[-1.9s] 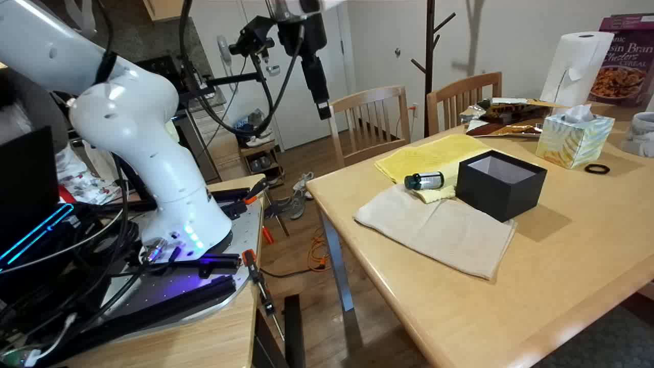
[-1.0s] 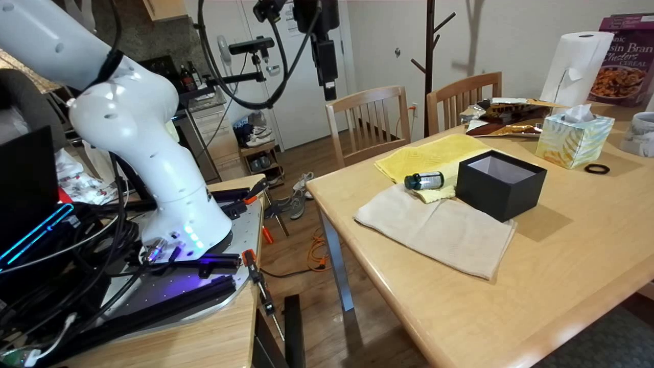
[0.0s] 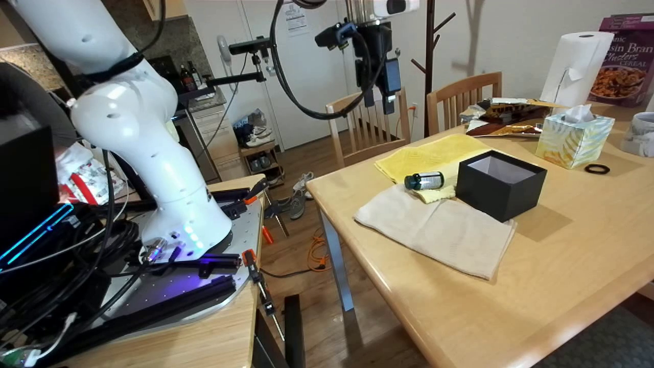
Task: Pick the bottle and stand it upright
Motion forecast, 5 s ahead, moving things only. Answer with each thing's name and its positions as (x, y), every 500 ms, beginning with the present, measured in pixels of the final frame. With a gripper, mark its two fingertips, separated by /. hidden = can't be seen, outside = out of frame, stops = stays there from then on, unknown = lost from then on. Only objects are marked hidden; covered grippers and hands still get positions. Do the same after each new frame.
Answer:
black two-finger gripper: (389, 112)/(370, 105) (395, 131)/(379, 122) (402, 149)/(387, 138) (414, 158)/(398, 146) (423, 166)/(406, 154) (417, 171)/(403, 157) (412, 176)/(401, 162) (410, 177)/(400, 163) (412, 179)/(401, 165) (412, 182)/(402, 168) (416, 193)/(407, 179)

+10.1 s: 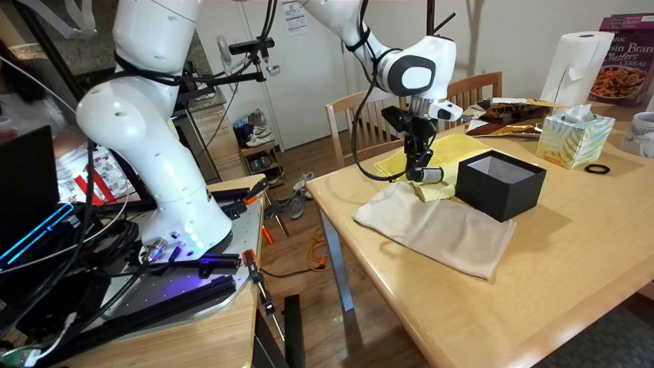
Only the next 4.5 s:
small bottle with dark cap: (424, 175) (412, 157) (389, 156) (366, 158) (349, 160) (353, 164) (356, 168) (355, 172) (356, 178) (355, 180)
black two-finger gripper: (414, 180)/(410, 173) (400, 159)/(398, 153) (381, 156)/(379, 149) (362, 154)/(360, 148) (348, 153)/(346, 147) (352, 157)/(350, 150) (355, 160)/(352, 154) (355, 163)/(352, 157) (355, 169)/(352, 163) (363, 171)/(356, 161)

